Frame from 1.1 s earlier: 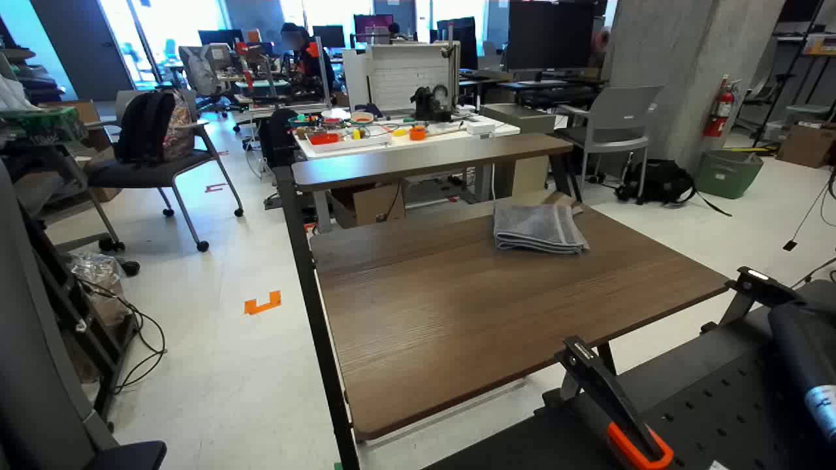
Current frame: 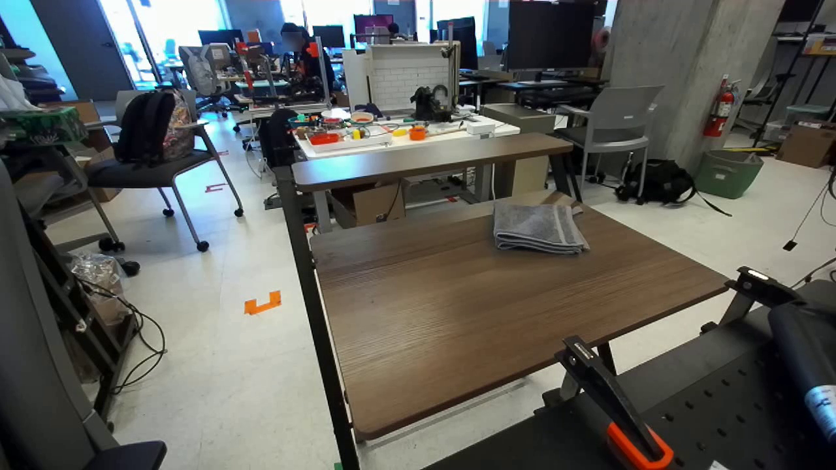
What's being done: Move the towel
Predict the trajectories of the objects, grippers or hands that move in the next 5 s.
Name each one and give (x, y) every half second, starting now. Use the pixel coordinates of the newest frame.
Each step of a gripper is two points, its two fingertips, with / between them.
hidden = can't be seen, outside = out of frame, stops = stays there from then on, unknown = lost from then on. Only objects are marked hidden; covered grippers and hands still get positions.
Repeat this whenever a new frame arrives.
gripper: outside outside outside outside (613, 14)/outside (606, 79)/(550, 73) (601, 87)/(545, 82) (573, 149)/(521, 149) (568, 187)/(522, 191) (568, 208)/(525, 214) (570, 223)/(529, 231)

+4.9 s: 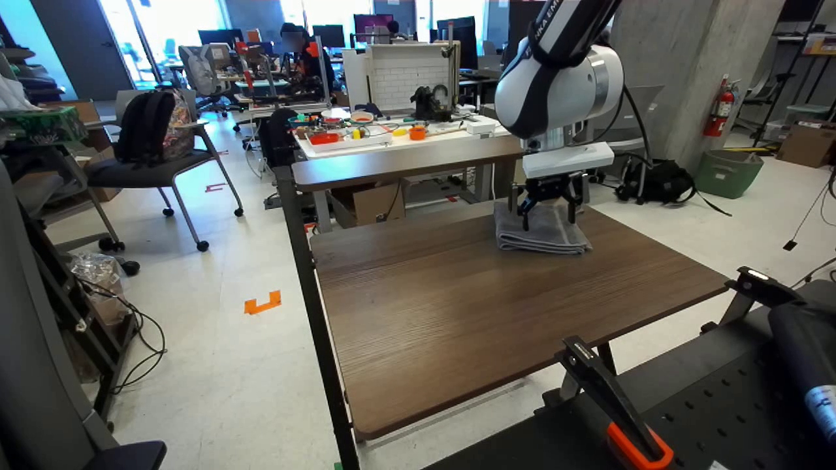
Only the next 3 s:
folded gray towel: (539, 228) (542, 232) (543, 238) (546, 246) (560, 258) (562, 268) (558, 269)
gripper: (570, 222)/(528, 230) (569, 231)/(530, 244) (563, 235)/(531, 255) (566, 238)/(540, 265) (582, 250)/(557, 278) (584, 248)/(554, 273) (578, 218)/(540, 238)

